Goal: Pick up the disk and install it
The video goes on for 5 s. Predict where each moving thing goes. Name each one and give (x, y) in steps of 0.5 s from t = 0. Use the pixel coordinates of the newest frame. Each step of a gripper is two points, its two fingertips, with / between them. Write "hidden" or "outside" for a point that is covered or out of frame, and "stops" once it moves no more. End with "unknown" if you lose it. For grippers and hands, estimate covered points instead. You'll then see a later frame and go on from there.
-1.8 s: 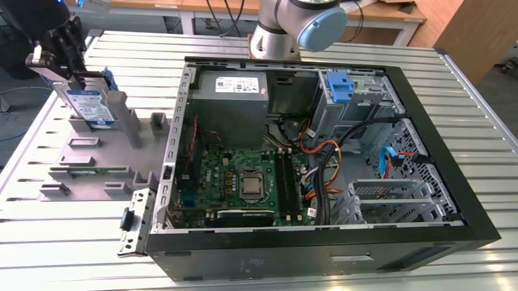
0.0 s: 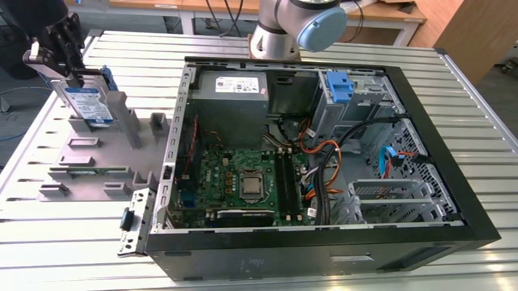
hard disk in blue caddy: (89, 100) (89, 100) (88, 99) (86, 95) (83, 91) (82, 88) (82, 87) stops
black robot gripper: (75, 86)/(79, 81) (75, 86)/(79, 80) (74, 85)/(78, 79) (71, 80)/(76, 74) (69, 75)/(73, 70) (67, 73)/(71, 67) (66, 72)/(70, 66) stops

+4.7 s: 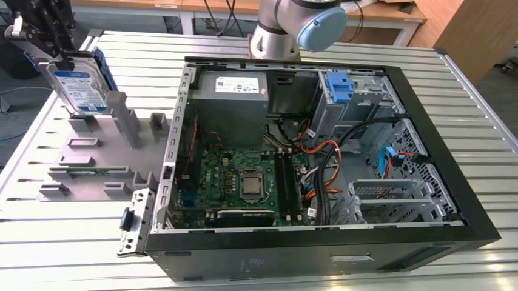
hard disk in blue caddy: (80, 85) (80, 84) (79, 82) (78, 81) (77, 80) (77, 79) (75, 76) (73, 73) (72, 70) (70, 66) (67, 62)
black robot gripper: (66, 70)/(70, 64) (65, 68)/(69, 63) (64, 67)/(68, 61) (62, 65)/(66, 59) (62, 64)/(66, 58) (61, 63)/(66, 57) (59, 60)/(63, 54) (57, 56)/(61, 50) (54, 52)/(59, 47) (52, 48)/(56, 42) (49, 43)/(53, 38)

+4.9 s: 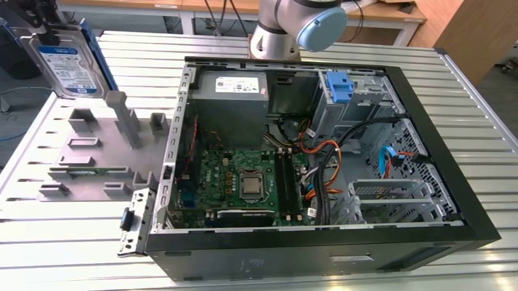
hard disk in blue caddy: (68, 63) (65, 58) (62, 54) (60, 49) (58, 45) (55, 41) (53, 38) (51, 35) (50, 32) (49, 31) (48, 29)
black robot gripper: (49, 44)/(53, 39) (46, 39)/(51, 34) (43, 34)/(47, 28) (40, 27)/(44, 22) (36, 22)/(40, 16) (33, 16)/(37, 11) (29, 11)/(34, 6) (26, 5)/(30, 1) outside outside outside

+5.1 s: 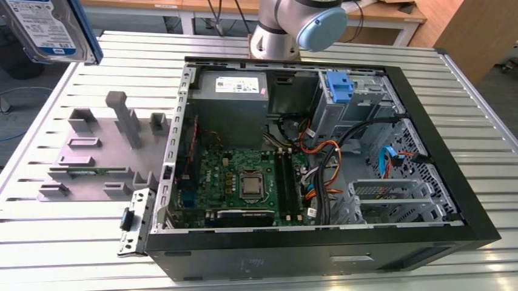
hard disk in blue caddy: (48, 28) (47, 26) (46, 24) (45, 22) (44, 21) (44, 20) (43, 19) (43, 19) stops

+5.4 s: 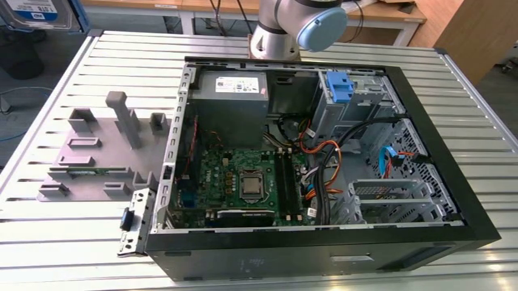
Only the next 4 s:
hard disk in blue caddy: (42, 15) (43, 15) (44, 15) (48, 15) (53, 15) (59, 15) (65, 15) (71, 15) (76, 15)

